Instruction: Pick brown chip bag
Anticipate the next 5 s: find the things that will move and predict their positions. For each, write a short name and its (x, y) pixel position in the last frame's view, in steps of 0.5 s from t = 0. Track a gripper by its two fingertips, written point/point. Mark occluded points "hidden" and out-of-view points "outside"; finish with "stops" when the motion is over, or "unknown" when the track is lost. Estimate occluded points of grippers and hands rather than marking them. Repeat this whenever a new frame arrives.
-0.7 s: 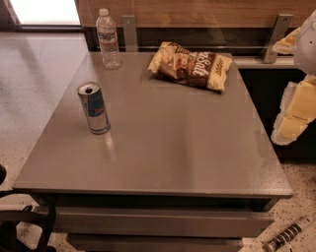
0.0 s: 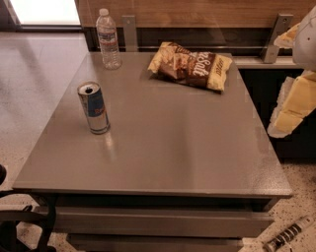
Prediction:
robot gripper: (275, 134)/(276, 43) (256, 105)/(254, 56) (236, 76)/(232, 70) (218, 77)/(219, 69) (209, 80)/(211, 71) (206, 79)/(208, 70) (200, 76)/(201, 68) (186, 73)/(190, 63) (172, 69)/(178, 58) (169, 77)/(178, 59) (173, 86)/(183, 63)

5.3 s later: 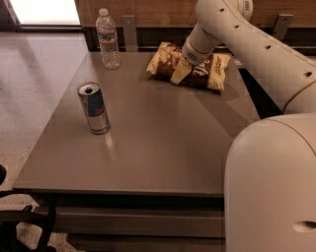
brown chip bag: (189, 66) (188, 65) (189, 64) (189, 64) (189, 64) (189, 64) (189, 64) (189, 62) (189, 59) (187, 52) (187, 42)
robot gripper: (175, 83)/(182, 64) (176, 79)/(181, 67) (178, 73)/(181, 68) (178, 73)/(181, 68) (178, 73)/(181, 68) (178, 73)/(181, 68) (178, 73)/(181, 68) (179, 71)/(181, 66) (179, 64)/(182, 59) (176, 57)/(179, 52) (176, 48)/(179, 43)

